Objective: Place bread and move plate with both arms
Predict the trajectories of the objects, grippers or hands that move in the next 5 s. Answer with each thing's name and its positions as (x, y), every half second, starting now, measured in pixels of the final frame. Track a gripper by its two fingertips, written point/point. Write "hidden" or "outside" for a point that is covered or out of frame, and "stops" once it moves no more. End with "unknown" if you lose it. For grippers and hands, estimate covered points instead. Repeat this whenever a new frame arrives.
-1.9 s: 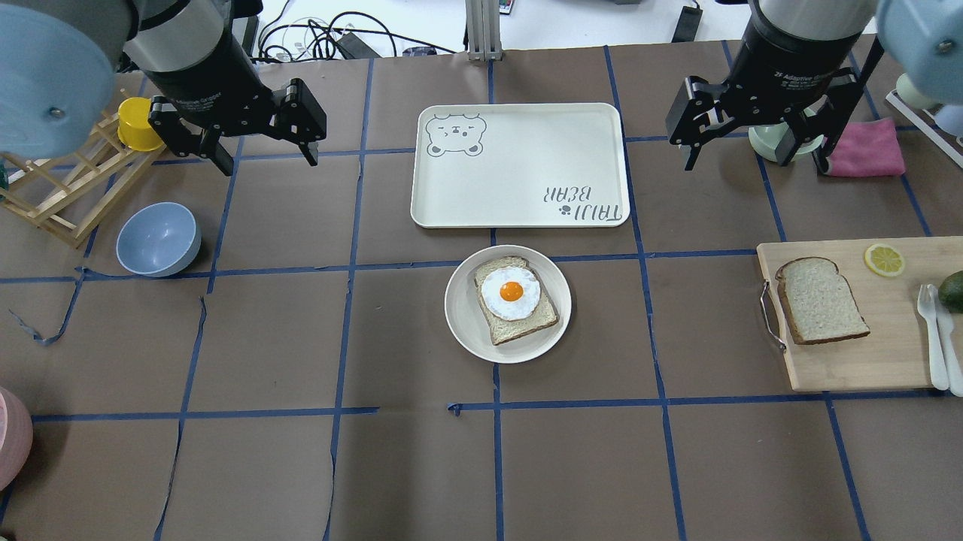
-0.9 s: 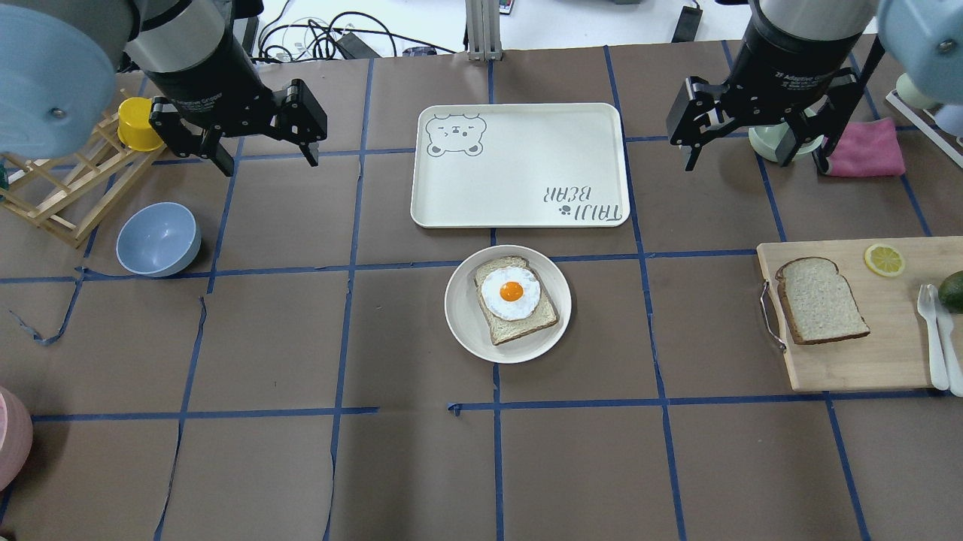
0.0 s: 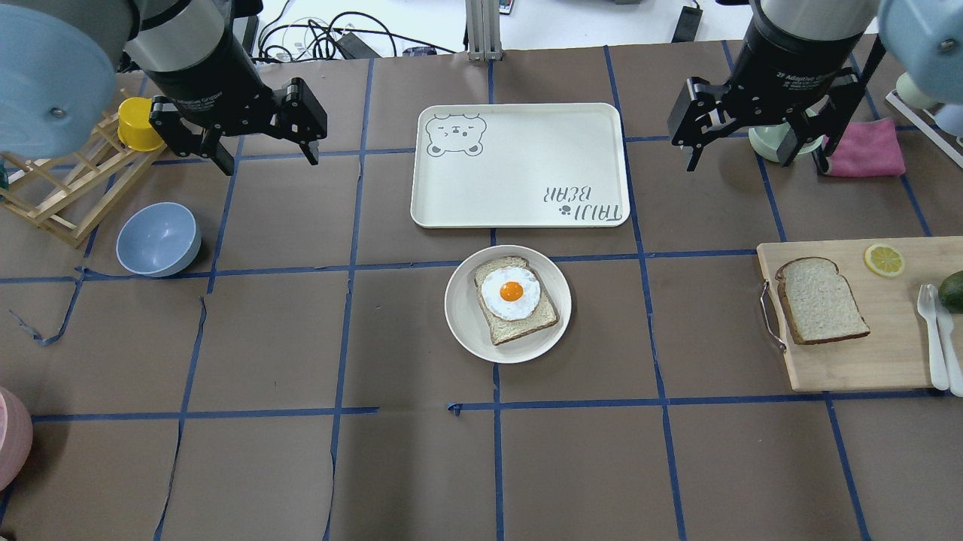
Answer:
robot's right gripper: (692, 164)/(779, 161) (693, 164)/(780, 160) (703, 165)/(789, 156) (698, 177)/(781, 168) (698, 199)/(775, 193) (726, 209)/(798, 208) (760, 237)/(814, 236) (771, 255)/(817, 256) (770, 263)/(811, 265) (773, 268)/(810, 269) (773, 276)/(807, 277)

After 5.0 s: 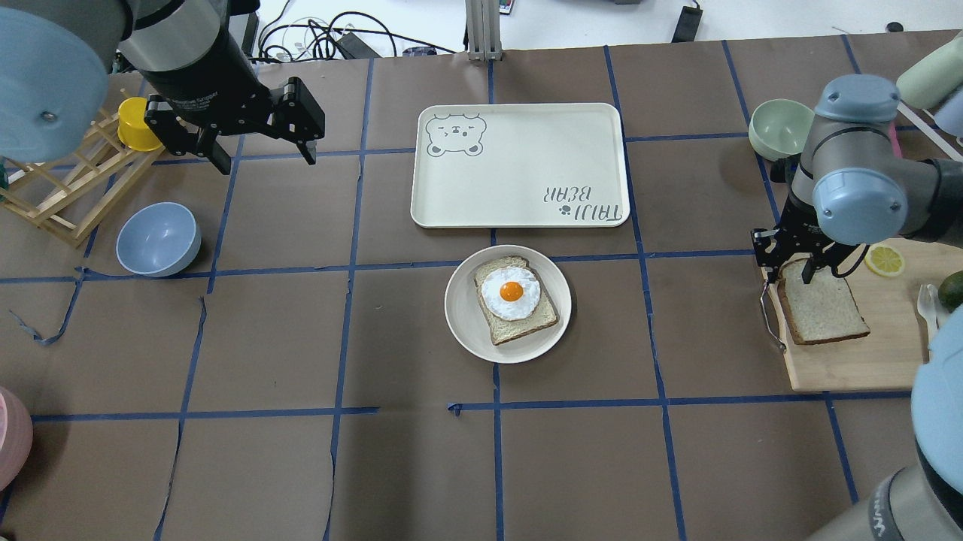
plain bread slice: (820, 301) (821, 304) (828, 307) (831, 301) (798, 280) (669, 266) (570, 263) (534, 281) (516, 286) (507, 287) (506, 286)
robot's right gripper: (773, 276)/(807, 277) (781, 282)/(795, 282) (794, 283)/(799, 283) (810, 276)/(815, 276) (798, 244)/(803, 244) (661, 217)/(666, 218) (531, 234)/(536, 236) (507, 253)/(512, 254) (502, 259)/(507, 260) (473, 249)/(500, 257) (484, 222)/(536, 230)

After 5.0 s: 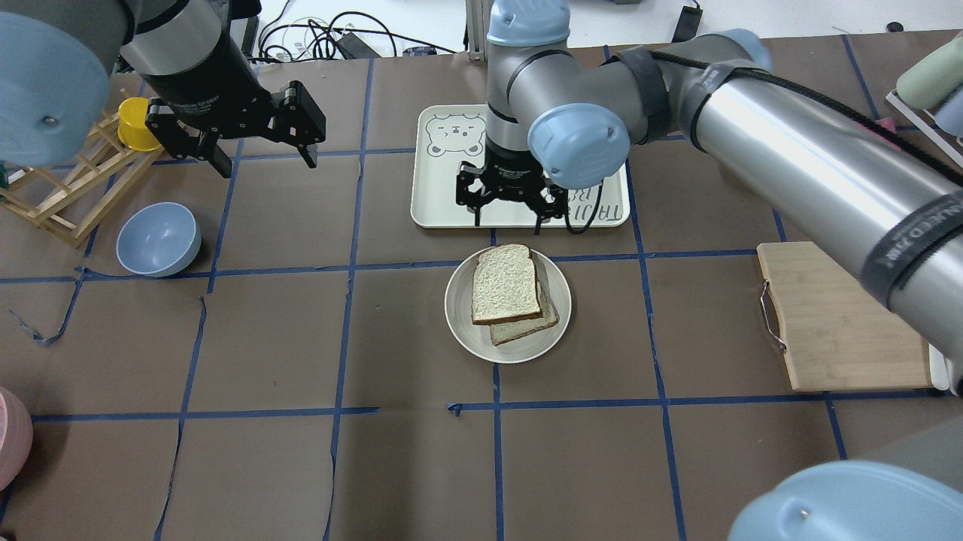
plain bread slice: (506, 286) (505, 286) (504, 286) (502, 286) (501, 287) (500, 287) (499, 287) (487, 287) (486, 281) (475, 242) (480, 195)
round white plate: (507, 304) (507, 304) (507, 304) (507, 304) (507, 304) (507, 304) (507, 304) (499, 304) (499, 297) (489, 259) (493, 211)
bread slice with fried egg: (515, 301) (515, 301) (515, 301) (515, 301) (515, 301) (515, 301) (514, 301) (506, 301) (505, 294) (497, 257) (502, 210)
robot's left gripper: (234, 171)/(311, 162) (238, 175)/(315, 166) (278, 229)/(345, 222) (314, 271)/(371, 265) (372, 295)/(427, 287) (405, 309)/(459, 302) (419, 310)/(452, 307) (435, 310)/(439, 310) (435, 300)/(439, 299) (430, 268)/(432, 268) (426, 206)/(428, 205)
robot's right gripper: (486, 221)/(538, 229) (572, 192)/(639, 188) (611, 179)/(683, 167) (650, 157)/(728, 148) (668, 147)/(749, 141) stops

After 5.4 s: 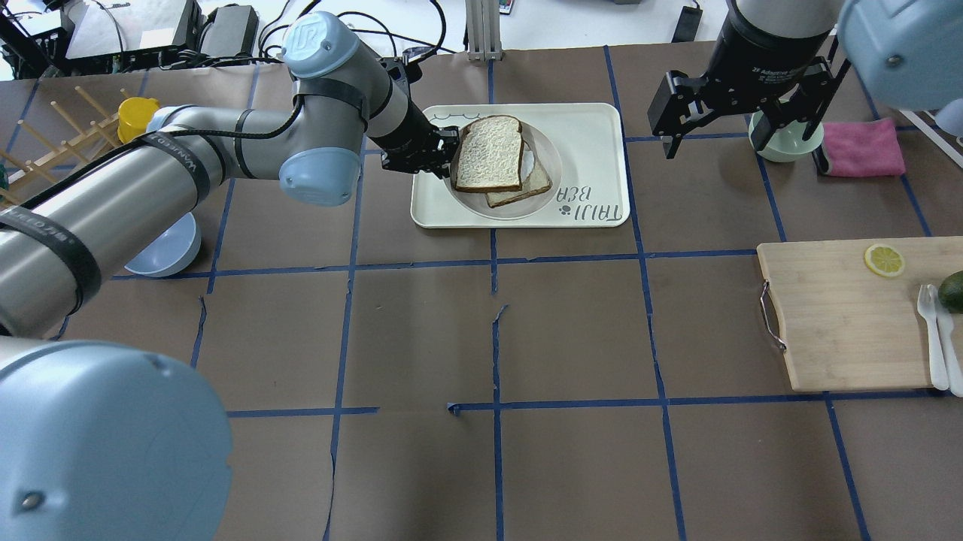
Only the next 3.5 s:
robot's left gripper: (443, 174)/(444, 173) (453, 159)/(455, 158) (452, 164)/(455, 164) (407, 168)/(448, 155) (363, 158)/(422, 141) (316, 170)/(387, 152) (264, 196)/(338, 188) (249, 185)/(325, 175)

